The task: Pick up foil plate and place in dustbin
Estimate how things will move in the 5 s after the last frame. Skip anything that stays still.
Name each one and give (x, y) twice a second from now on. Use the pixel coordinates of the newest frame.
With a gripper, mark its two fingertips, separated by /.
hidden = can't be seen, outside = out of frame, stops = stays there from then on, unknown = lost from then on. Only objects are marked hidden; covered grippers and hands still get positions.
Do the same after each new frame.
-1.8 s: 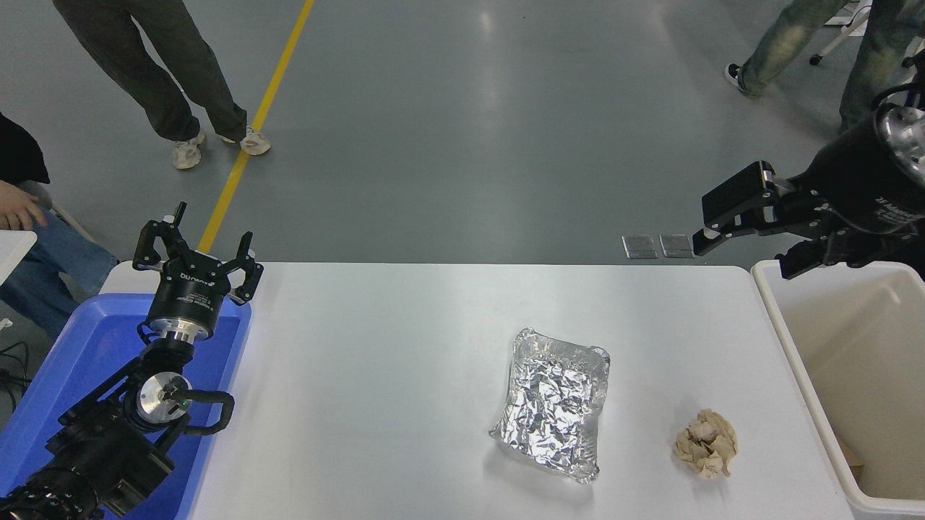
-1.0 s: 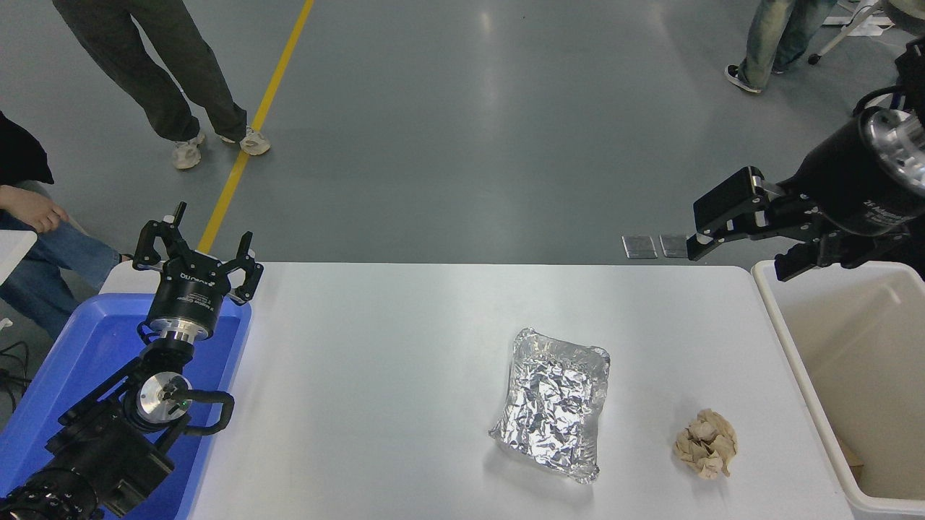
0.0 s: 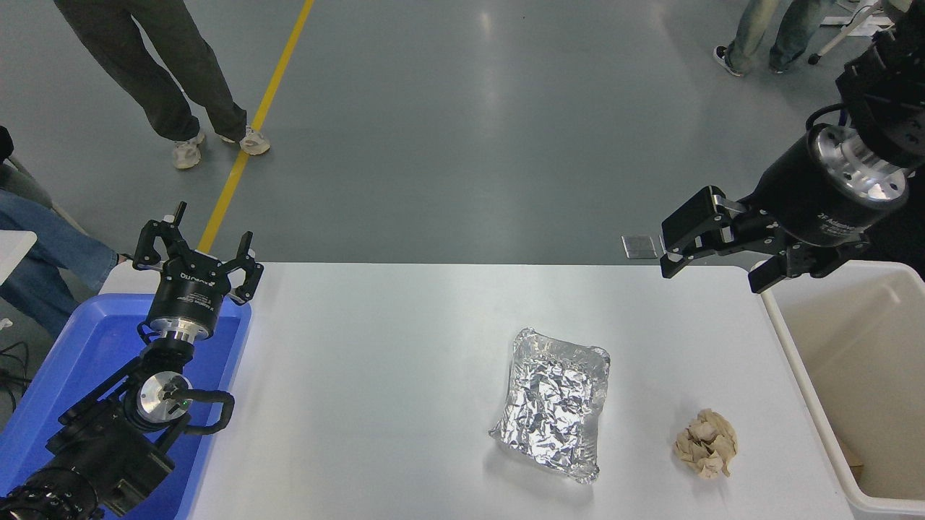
aluminium foil plate: (554, 403) (554, 403) (554, 403) (554, 403) (554, 403) (554, 403) (554, 403) (554, 403) (563, 411) (556, 400) (570, 325)
robot's right gripper: (672, 273)/(754, 287) (651, 260)/(733, 275) (632, 287)/(705, 300) (592, 340)/(656, 353) (582, 380)/(640, 400) (574, 398)/(629, 421) (579, 408)/(628, 430) (589, 411)/(617, 424) (600, 425)/(600, 425) (598, 413)/(598, 413) (614, 330)/(614, 330)

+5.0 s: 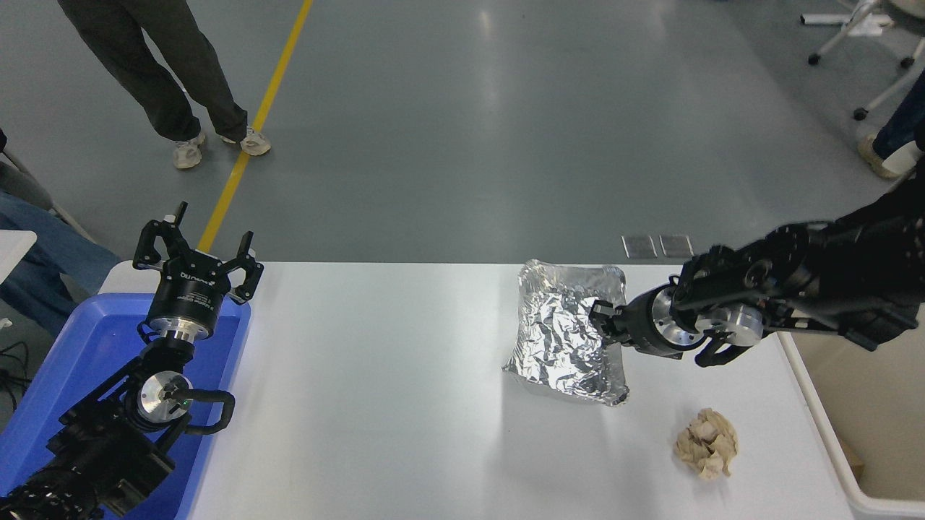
aluminium foil plate: (569, 331) (580, 240) (598, 188) (660, 185) (807, 201) (888, 274) (899, 341) (882, 354) (876, 368) hidden hidden
robot's right gripper: (613, 337)/(613, 337) (631, 233)/(631, 233) (649, 195)/(649, 195) (700, 205)/(700, 205) (853, 234)/(853, 234) outside outside outside outside outside (792, 162)/(825, 213)

